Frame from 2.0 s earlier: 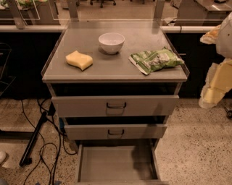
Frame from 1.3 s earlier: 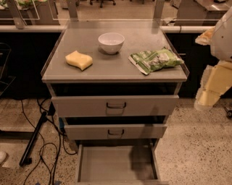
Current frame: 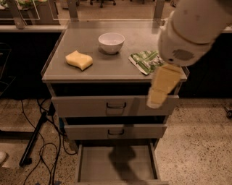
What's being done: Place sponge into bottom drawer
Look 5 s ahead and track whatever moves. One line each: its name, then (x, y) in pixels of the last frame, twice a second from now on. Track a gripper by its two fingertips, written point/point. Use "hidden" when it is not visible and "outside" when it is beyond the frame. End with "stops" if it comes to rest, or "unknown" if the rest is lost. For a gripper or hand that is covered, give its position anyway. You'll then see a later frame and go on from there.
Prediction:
robot gripper with yellow fingers: (153, 106)/(160, 40) (141, 100)/(147, 41) (128, 94)/(135, 42) (126, 93)/(133, 42) (119, 91)/(127, 41) (113, 89)/(122, 41) (107, 87)/(116, 40) (98, 83)/(106, 39) (95, 79)/(103, 38) (95, 77)/(102, 38) (91, 73)/(98, 35)

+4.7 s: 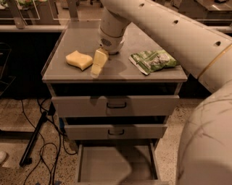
robot gripper with yellow fingers: (94, 76)/(101, 38) (90, 72)/(97, 33) (90, 70)/(96, 32) (84, 64)/(94, 29) (81, 61)/(92, 28) (80, 61)/(91, 30) (78, 61)/(90, 31) (77, 63)/(89, 33) (76, 63)/(88, 35) (75, 63)/(87, 37) (77, 64)/(86, 44)

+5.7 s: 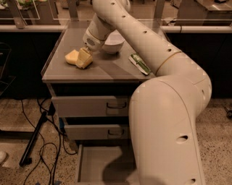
yellow sponge: (79, 59) (78, 60) (78, 58) (79, 56) (80, 60) (82, 63) (87, 76) (90, 81) (92, 88) (93, 96) (94, 104)
robot gripper with yellow fingers: (79, 65)/(85, 52) (79, 65)/(83, 54) (80, 64)/(84, 54) (81, 62)/(85, 52) (82, 66)/(86, 56) (84, 70)/(88, 59) (90, 84)/(94, 72) (92, 90)/(97, 77) (94, 97)/(99, 85) (95, 105)/(100, 94) (96, 113)/(101, 102)

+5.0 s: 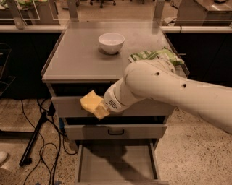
yellow sponge: (94, 104) (94, 117) (94, 129) (93, 136) (93, 142) (94, 147) (94, 149) (95, 152) (95, 154) (97, 156) (101, 159)
robot gripper with yellow fingers: (96, 113)/(101, 102) (96, 125)/(100, 114) (96, 137)/(100, 126) (94, 144)/(98, 134) (94, 150)/(99, 140) (95, 154)/(100, 145) (95, 156)/(100, 147) (96, 159)/(100, 150) (96, 160)/(100, 152) (98, 162)/(102, 153) (102, 164)/(106, 156)

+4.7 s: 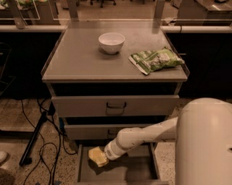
yellow sponge: (98, 156) (101, 159) (102, 160) (103, 162) (104, 164) (103, 164) (103, 165) (103, 166) (104, 167) stops
robot gripper with yellow fingers: (99, 162)/(103, 154) (102, 164)/(106, 156) (102, 166)/(106, 158) (103, 167)/(106, 160) (103, 168)/(107, 162) (102, 169)/(105, 162) (102, 169)/(105, 163) (102, 170)/(106, 164) stops

